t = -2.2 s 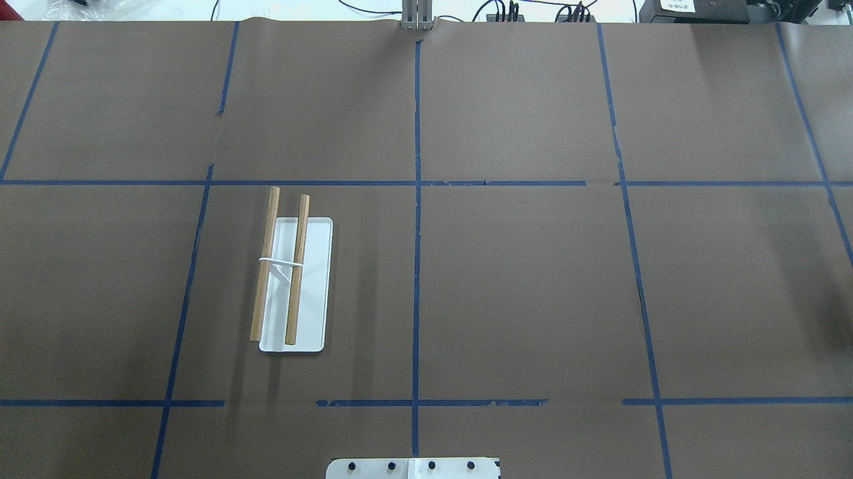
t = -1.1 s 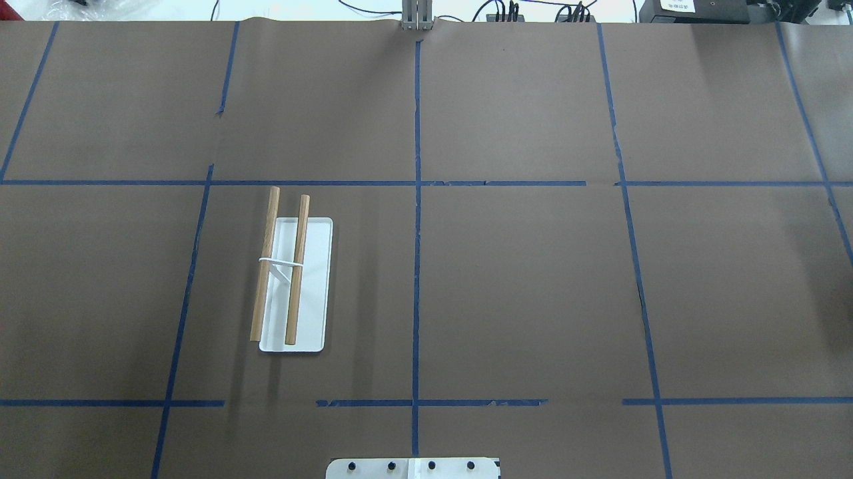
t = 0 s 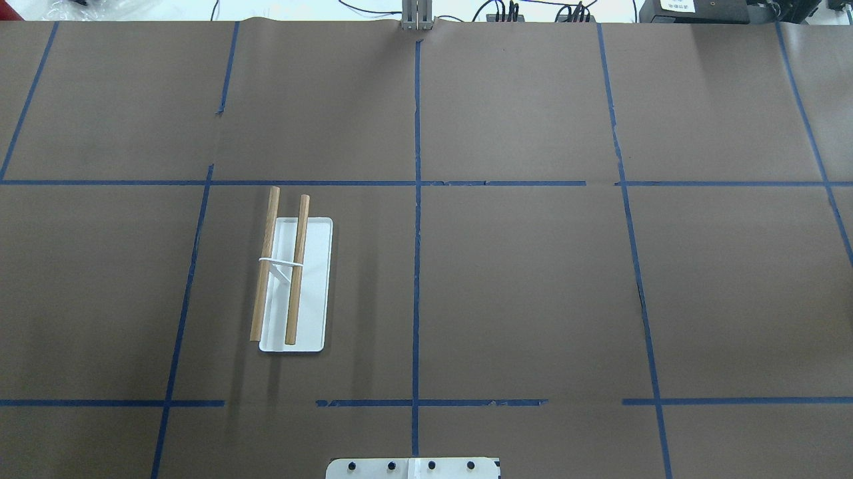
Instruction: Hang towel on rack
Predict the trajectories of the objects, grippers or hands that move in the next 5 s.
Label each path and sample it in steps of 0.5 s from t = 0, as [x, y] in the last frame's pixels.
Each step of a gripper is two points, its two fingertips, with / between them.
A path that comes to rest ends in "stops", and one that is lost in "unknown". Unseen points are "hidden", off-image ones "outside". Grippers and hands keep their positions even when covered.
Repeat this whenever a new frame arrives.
purple towel: hidden hidden [848, 213] [848, 173] [774, 88] [652, 77] [517, 119] [395, 159] [377, 184] [364, 199] [360, 201]
robot's left gripper: outside outside outside outside outside outside outside outside/[16, 68] [128, 93]/[135, 52] [278, 116]/[301, 60] [323, 163]/[352, 107]
robot's right gripper: outside outside outside outside [791, 88]/[796, 86] [609, 60]/[614, 58] [471, 117]/[478, 115] [400, 174]/[408, 172] [383, 198]/[390, 195] [368, 214]/[376, 211] [365, 216]/[373, 213]

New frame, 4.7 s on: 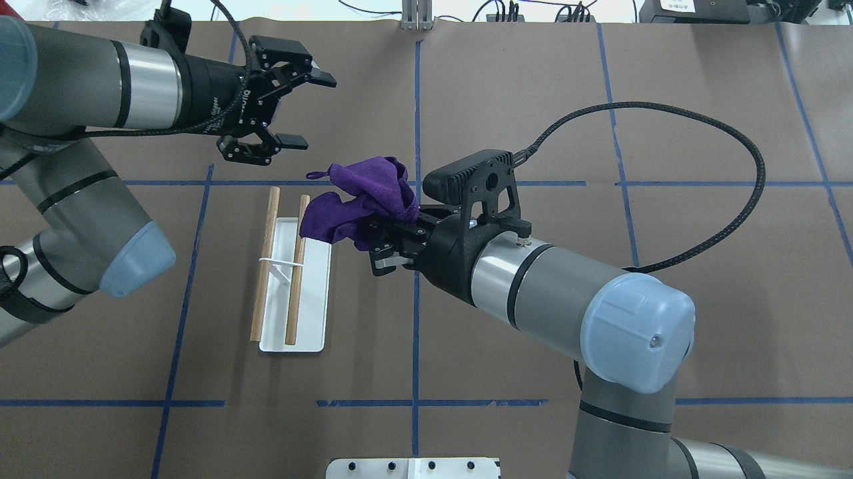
purple towel: [360, 202] [360, 201] [361, 200] [361, 200] [362, 200] [363, 200] [358, 222] [362, 212] [380, 225] [401, 243] [361, 249]
robot's left gripper: [305, 138]/[332, 83] [327, 172]/[357, 116] [335, 186]/[367, 129] [348, 196]/[380, 142] [360, 191]/[382, 154] [375, 175]/[378, 171] [375, 174]/[376, 172] [363, 167]/[364, 165] [374, 151]/[374, 149] [406, 192]/[407, 190] [369, 217]/[370, 216]
robot's right gripper: [365, 217]/[373, 213] [366, 216]/[373, 212] [368, 214]/[375, 210] [367, 214]/[374, 210] [366, 214]/[374, 211] [367, 214]/[375, 211] [367, 226]/[393, 214] [432, 262]/[485, 232] [540, 221]/[591, 198] [647, 174]/[704, 154] [739, 169]/[798, 143]

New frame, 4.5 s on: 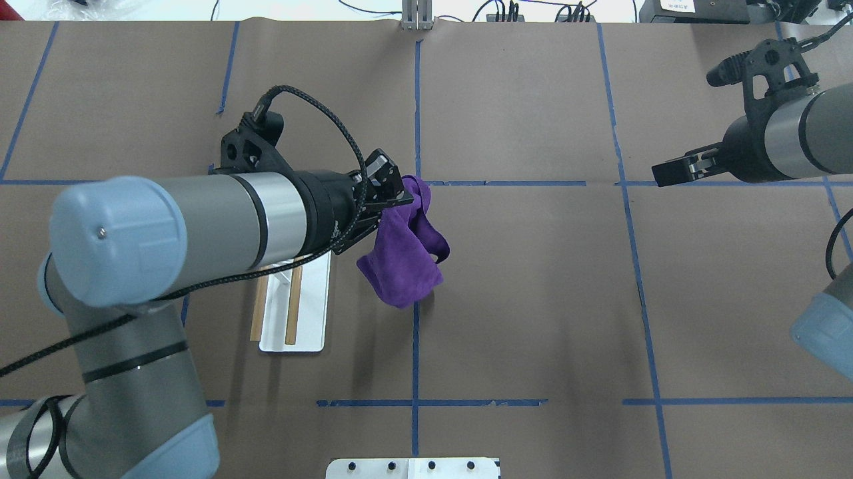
purple towel: [403, 245] [357, 250] [311, 254] [271, 256] [264, 252] [285, 256] stops
robot's left gripper: [405, 196]/[406, 194] [364, 217]/[366, 216] [282, 219]/[284, 218] [197, 212]/[199, 211] [160, 217]/[161, 216] [140, 220]/[170, 208] [98, 202]/[165, 194] [3, 126]/[81, 141] outside outside outside
robot's right gripper: [655, 173]/[712, 154] [746, 168]/[805, 142] [784, 157]/[841, 133] [789, 156]/[846, 133] [791, 155]/[849, 132] [795, 154]/[852, 135] [793, 146]/[849, 126] [808, 149]/outside [828, 156]/outside outside outside

